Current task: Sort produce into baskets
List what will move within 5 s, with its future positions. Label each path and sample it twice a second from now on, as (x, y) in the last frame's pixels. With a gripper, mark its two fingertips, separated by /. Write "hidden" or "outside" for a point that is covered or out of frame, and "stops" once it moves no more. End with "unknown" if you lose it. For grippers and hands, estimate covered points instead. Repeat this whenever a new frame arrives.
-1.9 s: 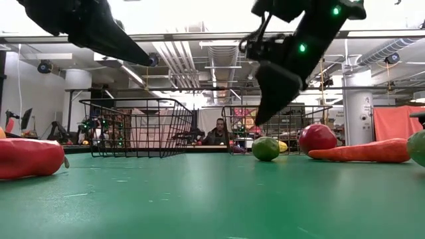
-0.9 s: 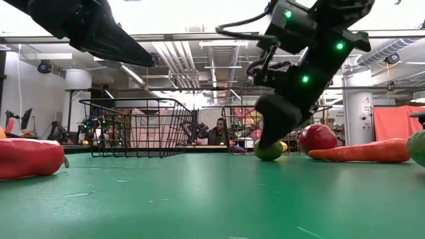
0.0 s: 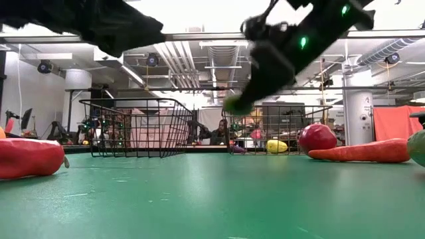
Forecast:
green lime: (237, 105) (203, 44) (203, 42) (203, 40) (203, 38) (193, 26) (163, 43) (151, 78) (151, 106) (150, 123) (152, 142)
robot's left gripper: (164, 35)/(161, 25) (166, 22)/(163, 1) (185, 32)/(186, 7) (202, 40)/(208, 19) (203, 36)/(206, 26) (193, 19)/(195, 8) (163, 36)/(166, 35) (159, 76)/(159, 76) (153, 105)/(156, 106) (152, 124)/(154, 126) (154, 123)/(159, 125)
robot's right gripper: (236, 106)/(241, 105) (203, 48)/(207, 47) (203, 47)/(206, 44) (203, 47)/(206, 44) (203, 46)/(207, 46) (215, 23)/(221, 29) (235, 37)/(245, 43) (236, 42)/(246, 47) stops

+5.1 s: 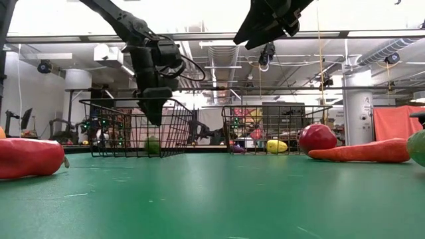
red apple: (317, 141) (317, 141) (317, 141) (317, 141) (317, 141) (317, 141) (301, 127) (262, 92) (223, 45) (212, 31) (211, 29)
robot's left gripper: (155, 123)/(159, 125) (156, 96)/(162, 95) (159, 36)/(160, 25) (139, 12)/outside (139, 15)/(140, 1) (141, 18)/(143, 6) (141, 18)/(143, 6) (146, 34)/(146, 21) (158, 26)/(156, 9) (182, 17)/outside (194, 29)/(198, 9)
robot's right gripper: (236, 44)/(246, 49) (246, 46)/(258, 53) (308, 84)/(324, 85) (311, 101)/(330, 98) (310, 126)/(330, 123) (307, 144)/(327, 142) (308, 145)/(324, 143) (249, 74)/(256, 88) (219, 32)/(218, 53) (211, 18)/(209, 41) (211, 18)/(209, 41)

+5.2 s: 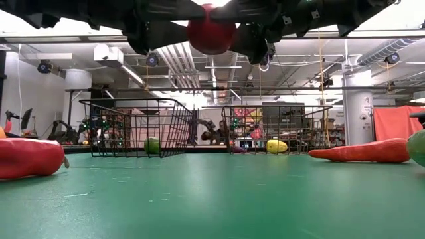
red apple: (211, 29) (212, 32) (190, 47) (168, 62) (146, 78) (146, 109) (148, 126) (146, 139) (141, 142) stops
robot's left gripper: (198, 33)/(203, 14) (201, 34)/(206, 21) (195, 30)/(199, 20) (144, 45)/(149, 46) (142, 73)/(148, 72) (142, 108)/(148, 110) (146, 110)/(152, 115) (146, 110)/(154, 115) (150, 94)/(158, 97) (153, 53)/(157, 43) (148, 14)/outside
robot's right gripper: (211, 18)/(209, 41) (212, 20)/(209, 43) (217, 10)/(214, 41) outside/(226, 24) (225, 10)/(225, 38) (226, 15)/(226, 41) (227, 16)/(227, 43) (227, 17)/(228, 45) (231, 31)/(235, 57) (308, 76)/(313, 86) (360, 116)/(354, 117)

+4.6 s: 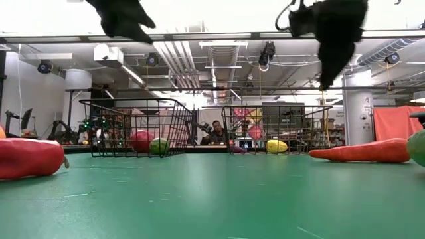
orange carrot: (365, 152) (365, 152) (365, 152) (365, 152) (365, 152) (339, 141) (302, 123) (286, 110) (270, 96) (268, 102) (273, 122)
robot's left gripper: (153, 42)/(155, 29) (149, 15)/outside (150, 20)/(151, 1) (151, 20)/(151, 1) (159, 23)/(161, 4) (168, 4)/outside (165, 7)/outside (136, 30)/(140, 12) (107, 38)/(103, 12) (105, 39)/(100, 13) (107, 39)/(103, 14)
robot's right gripper: (325, 84)/(326, 92) (364, 121)/(358, 120) (362, 144)/(356, 139) (364, 164)/(355, 155) (355, 161)/(350, 158) (348, 159)/(345, 157) (272, 107)/(271, 109) (224, 38)/(225, 41) (247, 82)/(248, 81) (265, 109)/(265, 108) (265, 121)/(265, 120)

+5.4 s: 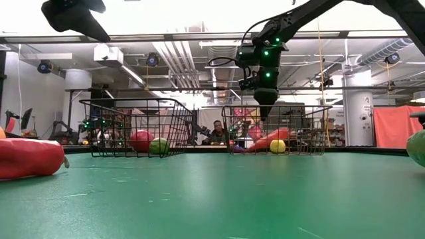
yellow-orange mango: (1, 136) (1, 136) (1, 136) (1, 136) (0, 137) (38, 101) (86, 55) (120, 44) (134, 85) (131, 108) (139, 109)
robot's left gripper: (107, 40)/(104, 15) (92, 61)/(79, 37) (35, 81)/outside outside outside outside (99, 50)/(88, 48) (130, 41)/(129, 43) (141, 85)/(139, 86) (135, 111)/(136, 109) (141, 110)/(145, 110)
robot's right gripper: (263, 121)/(263, 118) (260, 105)/(261, 103) (250, 63)/(252, 68) (243, 49)/(243, 55) (241, 48)/(242, 54) (241, 48)/(242, 54) (236, 54)/(236, 61) (229, 55)/(228, 62) (234, 29)/(232, 40) (236, 25)/(234, 36) (239, 21)/(236, 32)

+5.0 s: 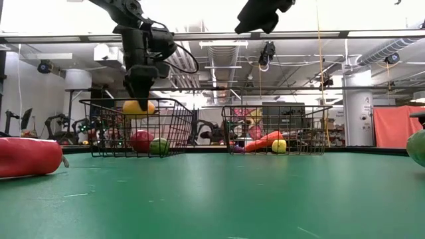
yellow-orange mango: (139, 109) (148, 137) (147, 143) stops
robot's left gripper: (141, 110)/(145, 110) (139, 109)/(143, 109) (141, 81)/(144, 77) (138, 37)/(139, 29) (135, 28)/(137, 19) (136, 27)/(138, 21) (136, 27)/(137, 21) (135, 27)/(137, 22) (135, 27)/(137, 22) (134, 31)/(136, 26) (133, 36)/(136, 32)
robot's right gripper: (239, 21)/(236, 32) (242, 23)/(240, 35) (284, 39)/(279, 52) (354, 58)/(355, 68) outside outside outside outside outside outside (327, 73)/(342, 82)

